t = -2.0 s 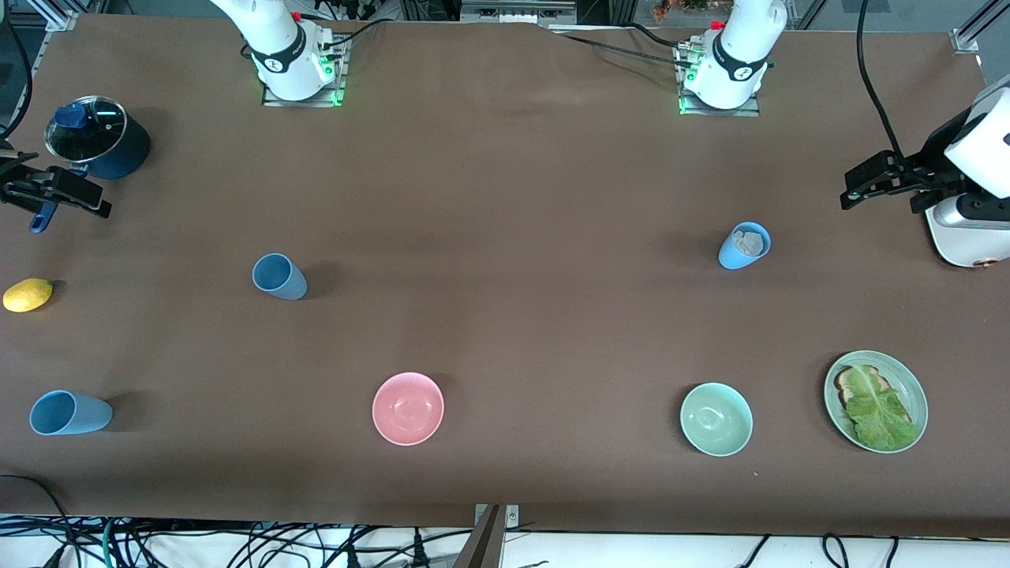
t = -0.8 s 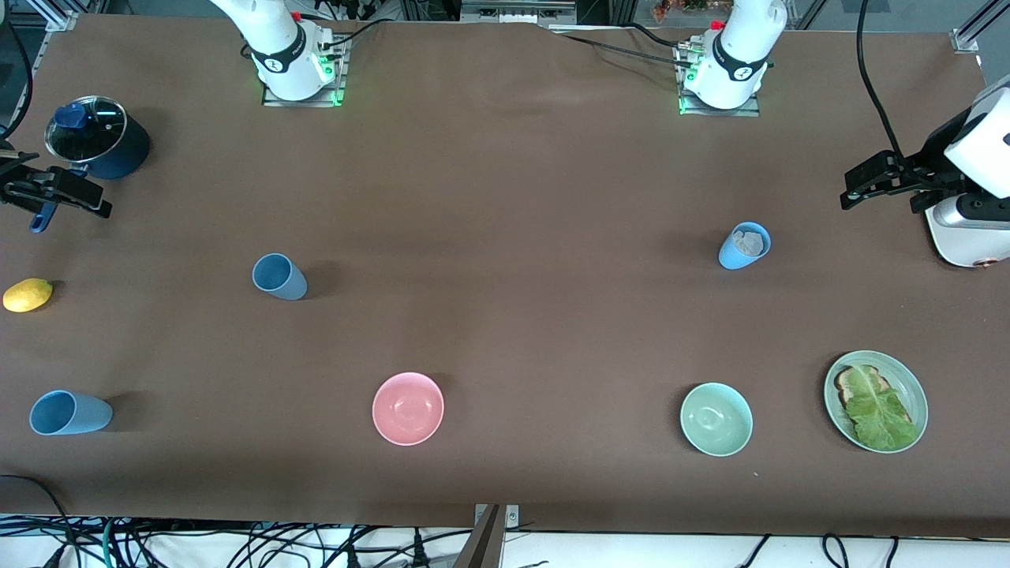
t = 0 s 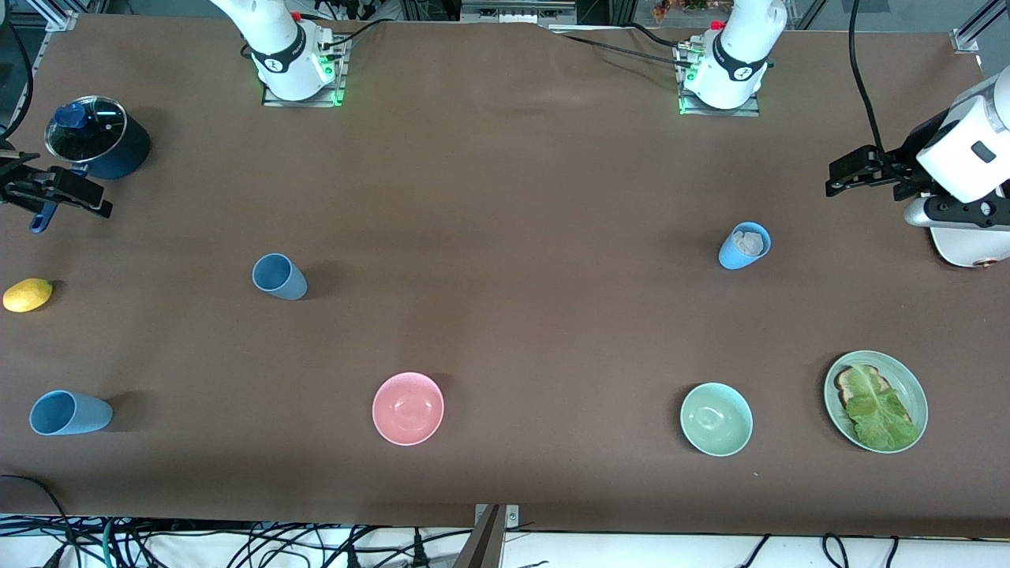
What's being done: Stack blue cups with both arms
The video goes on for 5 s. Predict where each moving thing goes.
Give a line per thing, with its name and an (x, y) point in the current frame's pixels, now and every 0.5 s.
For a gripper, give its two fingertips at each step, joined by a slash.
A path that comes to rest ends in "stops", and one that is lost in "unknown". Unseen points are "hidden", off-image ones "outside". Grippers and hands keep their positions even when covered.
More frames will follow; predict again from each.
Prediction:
robot's left gripper: (829, 189)/(891, 193) (816, 195)/(877, 199) (815, 228)/(872, 230) (795, 224)/(846, 228) (786, 213)/(836, 214) (773, 224)/(819, 222) (763, 231)/(807, 229) (754, 244)/(796, 243) (748, 238)/(790, 237) stops

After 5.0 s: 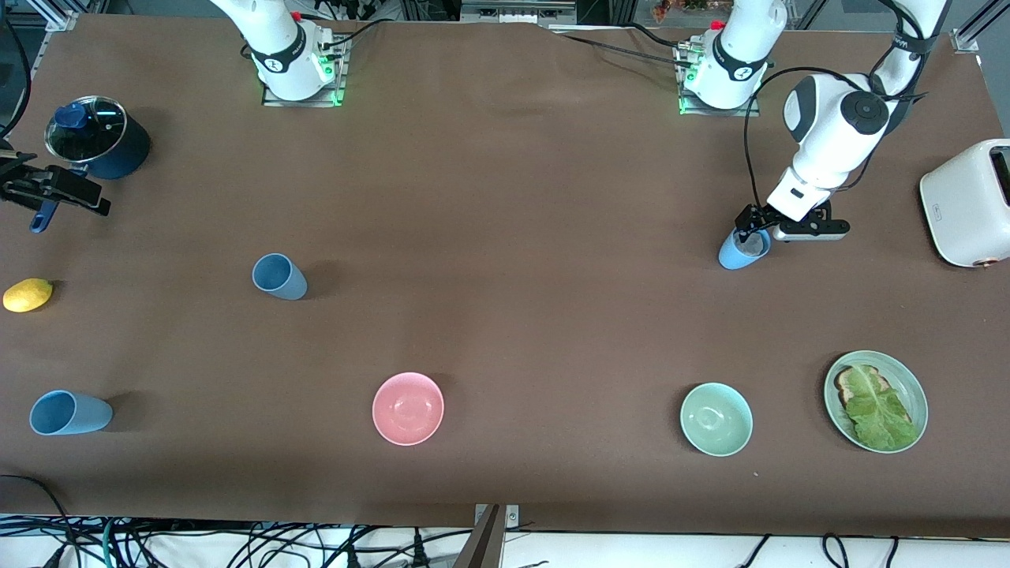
light blue cup with white interior: (743, 246) (744, 246) (748, 244) (756, 240) (778, 236) (794, 229) (781, 222) (709, 222) (629, 219) (564, 221) (523, 233)
robot's left gripper: (743, 240)/(784, 239) (752, 244)/(773, 243) (762, 245)/(764, 245) (774, 242)/(777, 242) (798, 239)/(801, 239) (814, 230)/(817, 230) (803, 225)/(807, 225) (727, 220)/(731, 219) (644, 215)/(647, 214) (565, 209)/(568, 208) (517, 218)/(520, 217)

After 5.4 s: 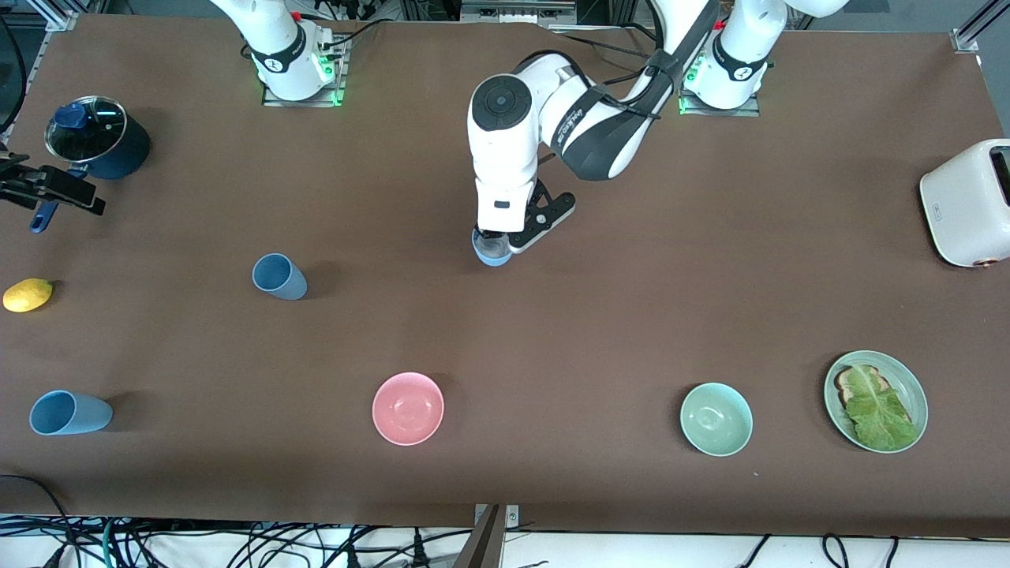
light blue cup with white interior: (492, 241) (491, 247) (490, 253) (489, 259) stops
robot's left gripper: (507, 234)/(510, 232) (504, 249)/(507, 248) (505, 250)/(508, 249) (504, 259)/(507, 258) (506, 266)/(509, 265) (501, 266)/(513, 265) (486, 269)/(519, 266) (489, 256)/(532, 254) (504, 237)/(549, 234) (565, 221)/(618, 212) (633, 228)/(689, 211)
robot's right gripper: (37, 202)/(99, 208) (40, 199)/(102, 205) (40, 199)/(102, 205) (38, 199)/(100, 204) (38, 198)/(100, 204) (38, 198)/(100, 204) (38, 198)/(99, 204) (38, 198)/(100, 205) (40, 200)/(102, 206) (115, 237)/(169, 239) (191, 269)/(238, 268)

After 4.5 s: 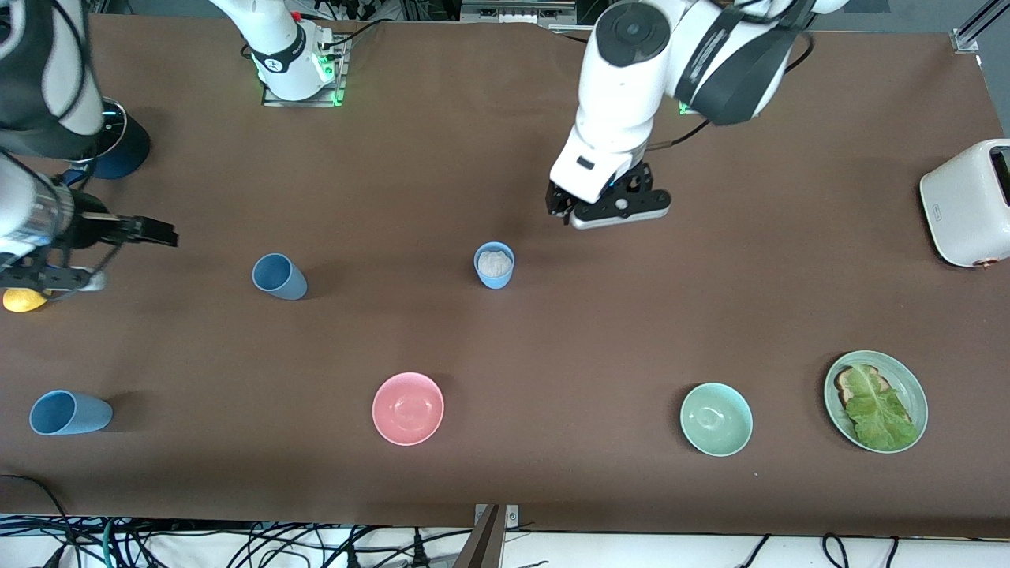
blue cup: (279, 276) (279, 276) (279, 276) (279, 277) (278, 276) (275, 271) (343, 262) (448, 258) (490, 254) stops
robot's left gripper: (564, 221)/(617, 213) (632, 228)/(688, 211) (751, 264)/(799, 234) (828, 271)/(880, 246) (857, 257)/(920, 248) (864, 241)/(929, 240) (852, 223)/(914, 224) (863, 202)/(928, 203) (884, 191)/(952, 192) (865, 212)/(929, 213) (860, 214)/(924, 215)
robot's right gripper: (114, 236)/(168, 238) (190, 269)/(238, 268) (223, 277)/(266, 276) (245, 283)/(272, 282) (255, 285)/(258, 285) (241, 278)/(244, 278) (325, 263)/(327, 263) (429, 253)/(431, 254) (475, 252)/(477, 253) stops

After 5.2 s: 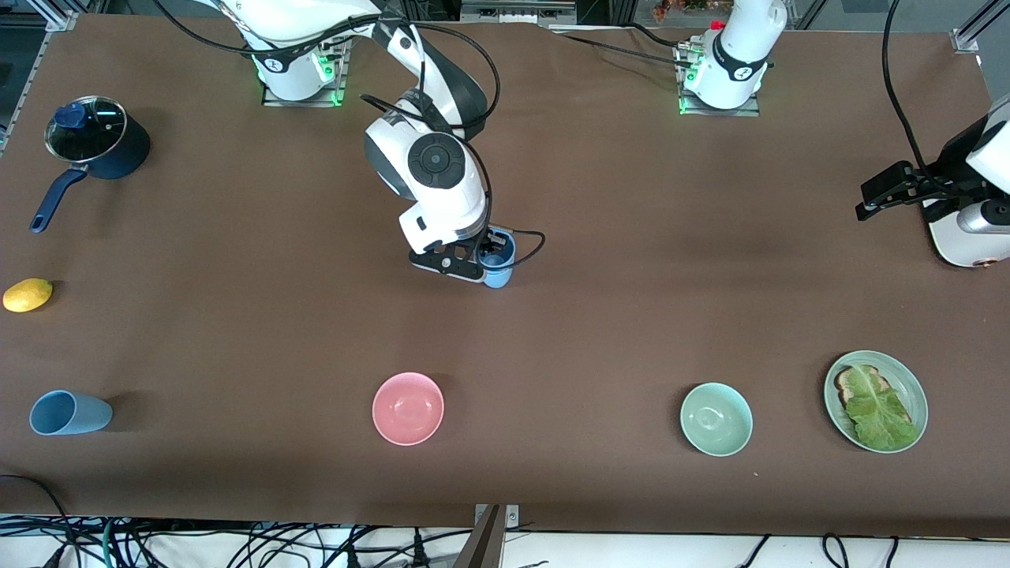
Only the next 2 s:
robot's right gripper: (469, 249)/(481, 253) (431, 246)/(476, 259) (276, 234)/(336, 240) (119, 219)/(180, 222) (104, 173)/(164, 178)

